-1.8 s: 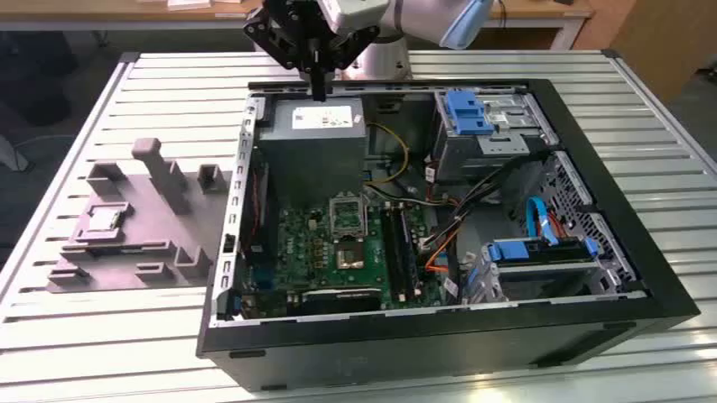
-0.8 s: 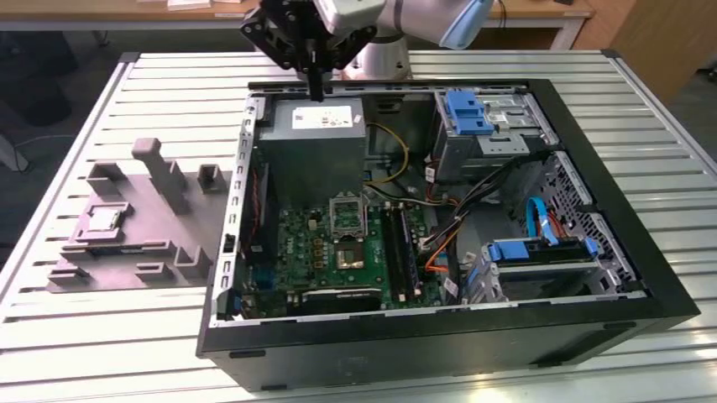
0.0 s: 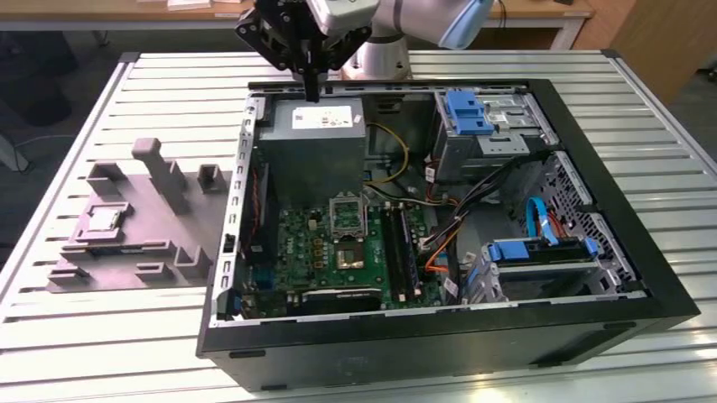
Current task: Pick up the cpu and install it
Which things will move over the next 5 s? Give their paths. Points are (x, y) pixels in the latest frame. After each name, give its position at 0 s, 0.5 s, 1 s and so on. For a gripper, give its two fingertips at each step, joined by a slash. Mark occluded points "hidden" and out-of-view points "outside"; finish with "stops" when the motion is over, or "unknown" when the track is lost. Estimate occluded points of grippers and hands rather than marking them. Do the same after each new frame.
gripper: (315, 102)/(315, 102) (311, 102)/(311, 102) (306, 102)/(305, 102) (303, 103)/(302, 103) (301, 103)/(301, 103) (298, 104)/(298, 104) (297, 104)/(296, 104) (295, 104)/(295, 104) (290, 105)/(289, 105) stops

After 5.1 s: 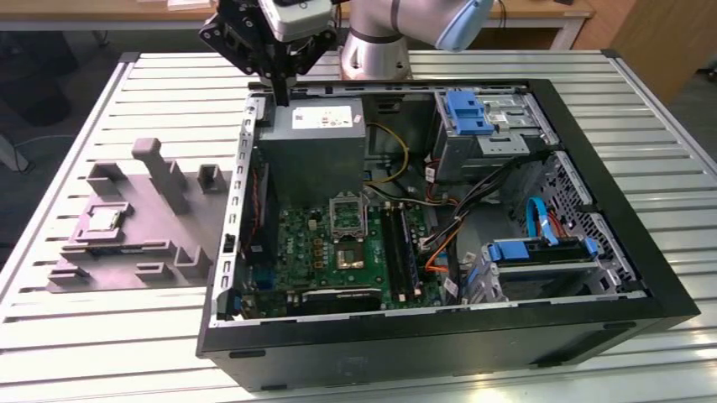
gripper: (286, 106)/(285, 106) (281, 107)/(280, 107) (281, 107)/(280, 107) (274, 107)/(274, 107) (271, 107)/(270, 107) (267, 107)/(267, 107) (266, 107)/(265, 107) (264, 107)/(264, 107) (260, 108)/(259, 108) (256, 108)/(256, 108) (253, 108)/(253, 108)

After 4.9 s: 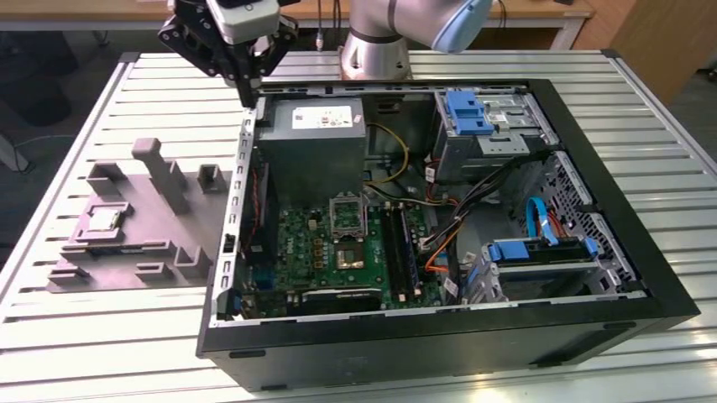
gripper: (254, 108)/(253, 108) (253, 108)/(252, 108) (252, 108)/(252, 108) (243, 108)/(242, 108) (233, 109)/(233, 109) (227, 109)/(227, 109) (224, 109)/(223, 109) (220, 110)/(220, 110) (214, 110)/(214, 110) (213, 110)/(213, 110) (207, 110)/(207, 110)

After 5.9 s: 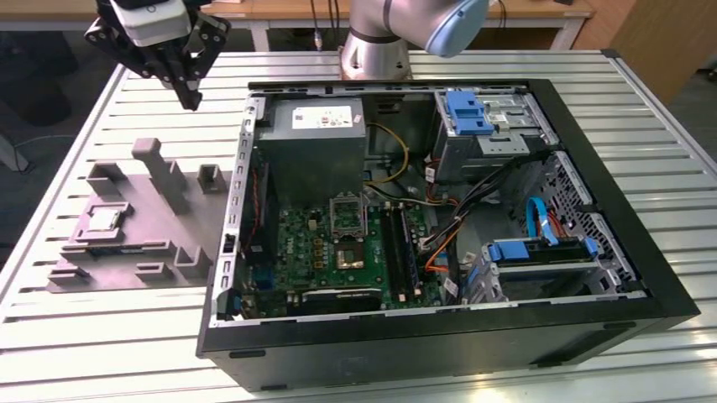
gripper: (197, 111)/(196, 111) (195, 111)/(194, 111) (190, 111)/(189, 111) (188, 111)/(187, 111) (182, 111)/(181, 111) (178, 111)/(177, 112) stops

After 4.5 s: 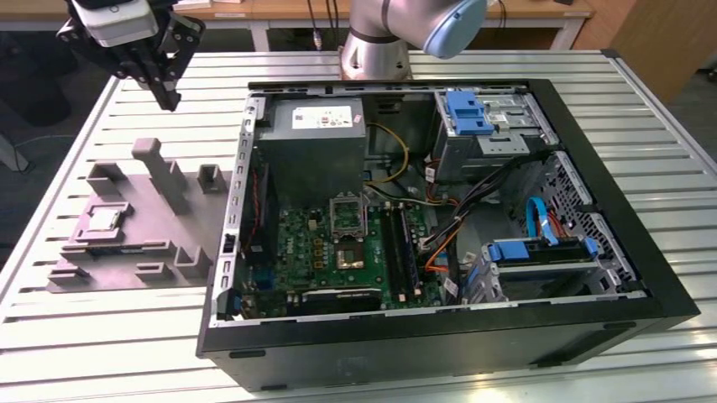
gripper: (175, 112)/(174, 112) (174, 112)/(173, 112) (172, 112)/(171, 112) (172, 112)/(171, 112) (171, 112)/(170, 112) (171, 112)/(170, 112) (170, 112)/(170, 112) (167, 112)/(166, 112) (162, 112)/(162, 112) (157, 113)/(156, 113) (149, 113)/(149, 113)

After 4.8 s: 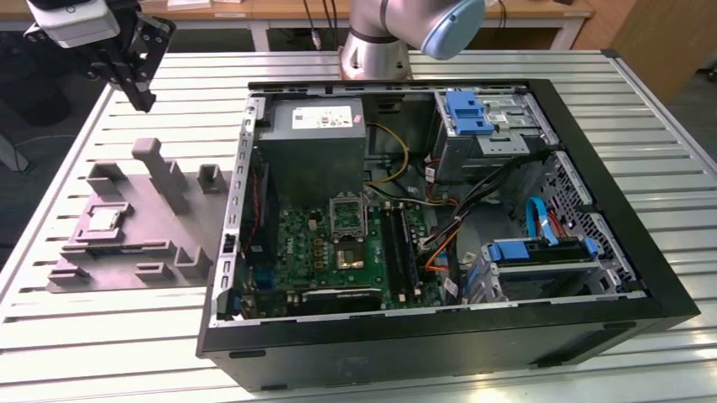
gripper: (150, 113)/(150, 113) (148, 113)/(147, 113) (140, 113)/(139, 113) (137, 114)/(136, 114) (134, 114)/(133, 114) (127, 114)/(126, 114) (119, 114)/(118, 114) (115, 114)/(115, 114) (109, 115)/(108, 115) stops

